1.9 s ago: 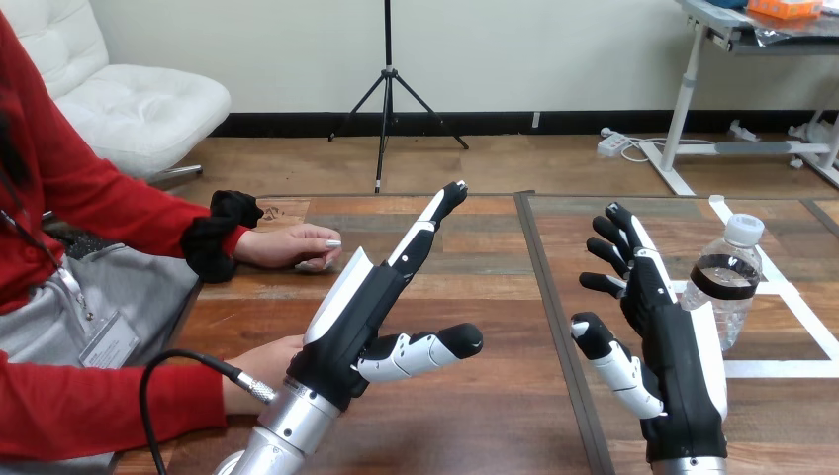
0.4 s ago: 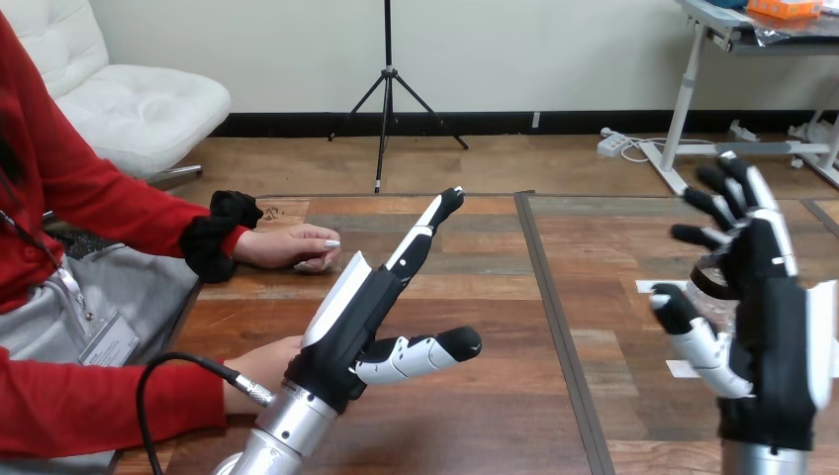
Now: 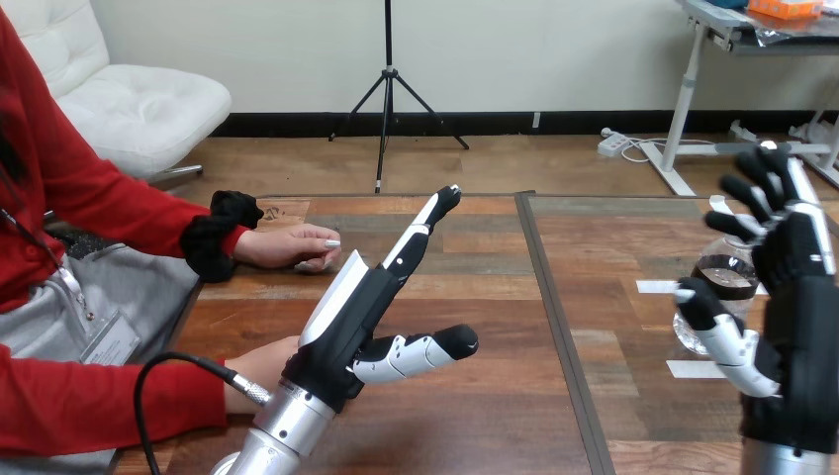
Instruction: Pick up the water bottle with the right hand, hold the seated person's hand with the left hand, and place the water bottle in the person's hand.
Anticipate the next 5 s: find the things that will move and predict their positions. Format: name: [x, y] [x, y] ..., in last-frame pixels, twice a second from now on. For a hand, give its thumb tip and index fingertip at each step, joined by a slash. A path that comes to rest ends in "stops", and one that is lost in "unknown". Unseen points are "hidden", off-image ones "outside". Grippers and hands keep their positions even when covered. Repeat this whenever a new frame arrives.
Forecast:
left robot hand: [472, 340]/[456, 189] [471, 340]/[456, 190] [469, 344]/[456, 194] [467, 346]/[457, 196] [465, 346]/[457, 197] [460, 342]/[451, 194] [457, 341]/[448, 194] [456, 344]/[447, 197] [455, 349]/[445, 202] stops
right robot hand: [683, 289]/[767, 146] [721, 283]/[815, 151] [752, 282]/[826, 186] [763, 277]/[836, 221] [765, 273]/[837, 242] [759, 272]/[837, 260] [746, 276]/[834, 255] [732, 275]/[821, 250] [719, 270]/[802, 253] [708, 265]/[788, 257] [689, 268]/[770, 276]
person's left hand with black scrunchie: [338, 244]/[334, 253] [337, 244]/[334, 253] [334, 249]/[330, 260] [239, 319]/[253, 334] [206, 349]/[234, 354] [208, 351]/[234, 349] [242, 331]/[257, 327] [257, 321]/[268, 316] [249, 321]/[263, 316] [244, 321]/[260, 316] [296, 271]/[302, 283]

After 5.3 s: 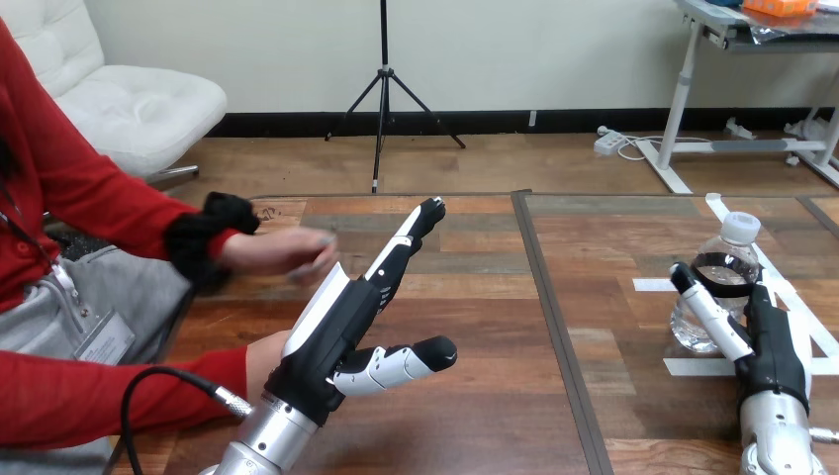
clear water bottle with black band: [718, 286] [708, 281] [705, 279] [704, 278] [702, 277] [699, 277] [696, 278] [683, 287] [676, 289] stops
left robot hand: [452, 350]/[440, 202] [451, 353]/[439, 202] [442, 356]/[429, 203] [430, 357]/[414, 200] [419, 359]/[400, 196] [409, 364]/[389, 195] [400, 371]/[381, 195] [394, 372]/[376, 187] [395, 375]/[378, 187] [398, 375]/[382, 188] [404, 374]/[388, 188]
right robot hand: [678, 270]/[759, 287] [669, 268]/[751, 282] [667, 264]/[750, 276] [665, 263]/[751, 266] [662, 263]/[752, 257] [666, 263]/[741, 255] [675, 264]/[722, 259] [669, 263]/[711, 269] [664, 261]/[708, 277] [669, 259]/[711, 278] [664, 255]/[706, 273]
person's left hand with black scrunchie: [328, 241]/[328, 264] [345, 220]/[343, 241] [342, 235]/[338, 248] stops

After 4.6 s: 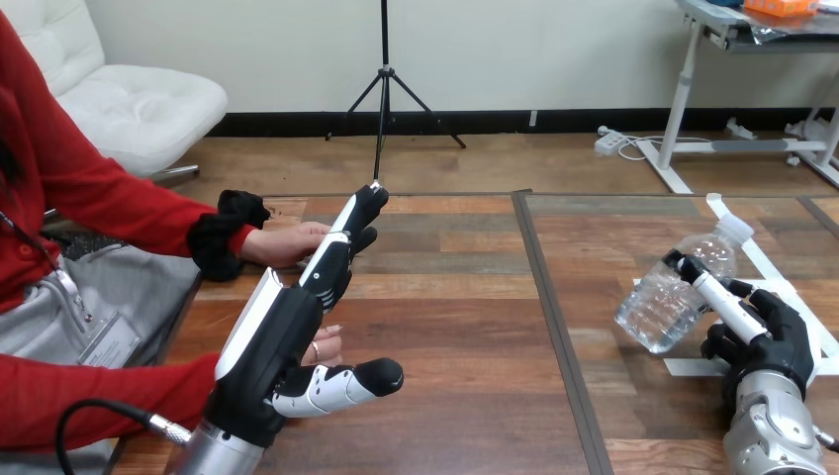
clear water bottle with black band: [680, 286] [673, 283] [659, 272] [644, 261] [623, 256] [607, 271] [591, 286] [578, 304] [569, 311] [562, 312] [556, 312]
left robot hand: [399, 375]/[383, 188] [405, 374]/[389, 188] [409, 374]/[393, 189] [412, 374]/[395, 191] [411, 372]/[393, 191] [411, 368]/[389, 189] [410, 365]/[385, 186] [407, 369]/[375, 183] [385, 365]/[352, 175] [353, 356]/[319, 166] [320, 348]/[287, 156]
right robot hand: [670, 258]/[712, 278] [662, 255]/[704, 272] [645, 246]/[689, 258] [627, 238]/[672, 245] [603, 237]/[649, 240] [586, 257]/[633, 250] [569, 277]/[616, 261] [554, 299]/[602, 271] [544, 310]/[593, 275] [537, 312]/[586, 273] [531, 315]/[579, 272]

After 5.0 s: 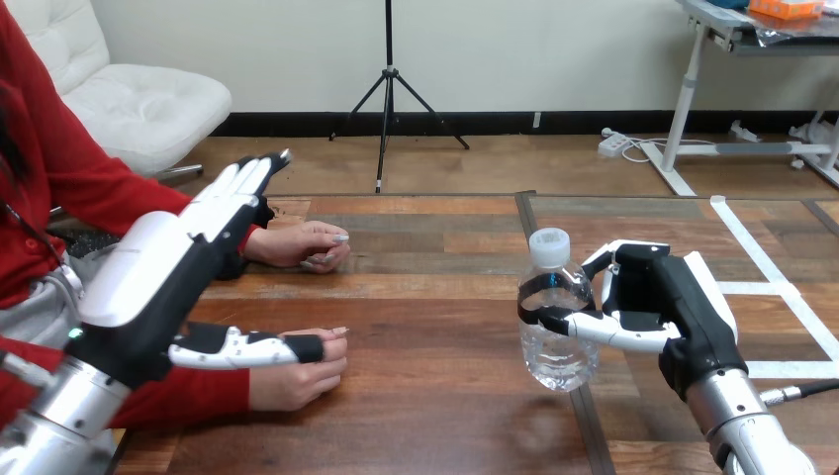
clear water bottle with black band: [556, 312] [552, 307] [548, 301] [547, 292] [548, 281] [549, 282] [552, 280] [557, 272] [559, 264] stops
left robot hand: [320, 348]/[287, 156] [294, 353]/[269, 184] [278, 360]/[267, 209] [266, 374]/[278, 232] [243, 397]/[272, 261] [223, 419]/[260, 288] [205, 428]/[243, 300] [191, 425]/[218, 302] [183, 420]/[193, 310] [191, 410]/[191, 314] [199, 402]/[193, 316]
right robot hand: [531, 315]/[579, 272] [527, 310]/[576, 264] [524, 305]/[573, 257] [524, 297]/[572, 248] [526, 286]/[572, 237] [527, 286]/[574, 238] [531, 284]/[577, 237] [537, 275]/[584, 230] [543, 268]/[589, 223] stops
person's right hand with ring: [346, 331]/[345, 345] [349, 331]/[347, 345] [352, 333]/[350, 347] [357, 337]/[354, 351] [362, 341]/[357, 354] [365, 342]/[360, 355] [367, 344]/[362, 357] stops

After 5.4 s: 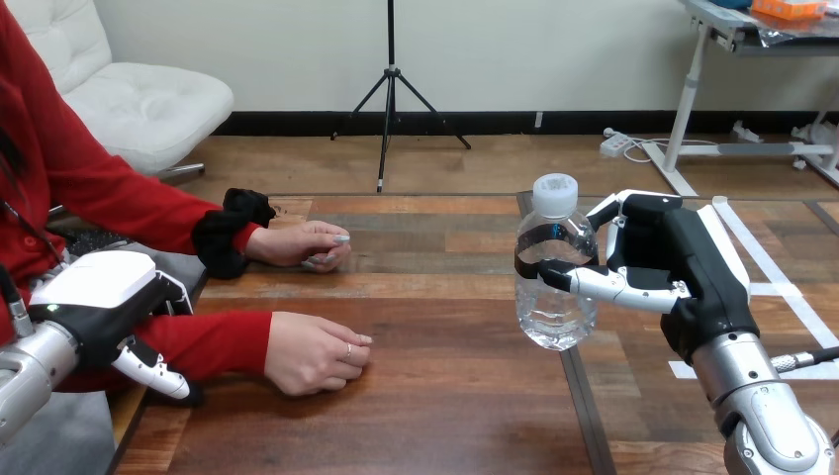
clear water bottle with black band: [554, 265] [553, 264] [551, 263] [548, 262] [544, 260] [539, 256] [532, 250] [513, 243] [497, 231] [490, 241] [484, 257]
left robot hand: [199, 399]/[190, 315] [199, 398]/[195, 314] [198, 398]/[200, 314] [201, 397]/[206, 313] [207, 393]/[213, 310] [215, 390]/[219, 308] [222, 389]/[224, 307] [228, 386]/[229, 306] [232, 390]/[232, 312] [241, 382]/[240, 304] [253, 371]/[250, 291]
right robot hand: [537, 270]/[585, 223] [535, 269]/[583, 222] [533, 267]/[581, 221] [529, 265]/[578, 218] [527, 262]/[575, 216] [524, 258]/[570, 213] [518, 252]/[565, 208] [501, 245]/[547, 200] [483, 235]/[530, 189] [476, 243]/[521, 200] [472, 257]/[513, 217]
person's right hand with ring: [370, 340]/[367, 354] [370, 340]/[367, 354] [370, 340]/[367, 354] [371, 341]/[368, 354] [372, 341]/[369, 355] [373, 341]/[371, 356] [377, 342]/[373, 356] [381, 340]/[380, 356] [387, 324]/[401, 358] [394, 300]/[417, 349] [401, 274]/[431, 339]

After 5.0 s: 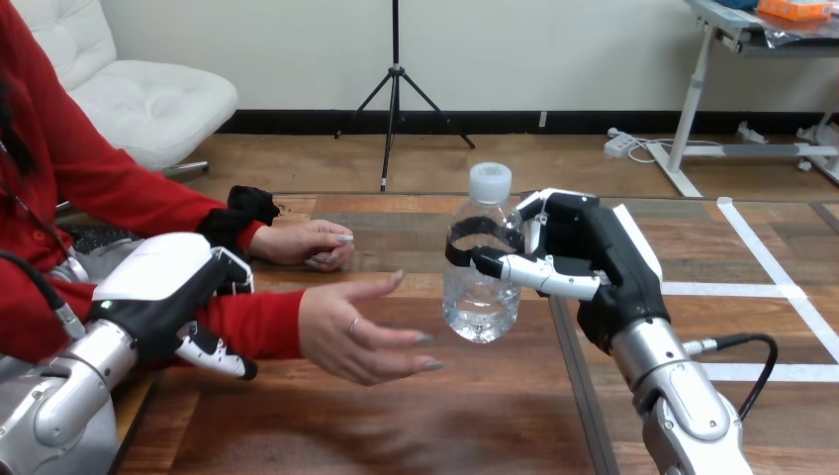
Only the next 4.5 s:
left robot hand: [253, 371]/[250, 291] [262, 366]/[258, 285] [271, 361]/[266, 279] [279, 357]/[274, 274] [287, 355]/[283, 273] [295, 354]/[292, 272] [308, 352]/[305, 268] [321, 348]/[317, 264] [330, 347]/[325, 263] [335, 345]/[330, 260]
person's right hand with ring: [401, 274]/[431, 339] [412, 270]/[446, 333] [424, 265]/[461, 327] [434, 262]/[476, 322] [441, 268]/[487, 319] [448, 274]/[498, 316] [455, 275]/[505, 315] [461, 274]/[507, 312] [470, 272]/[520, 308] [475, 267]/[524, 301]

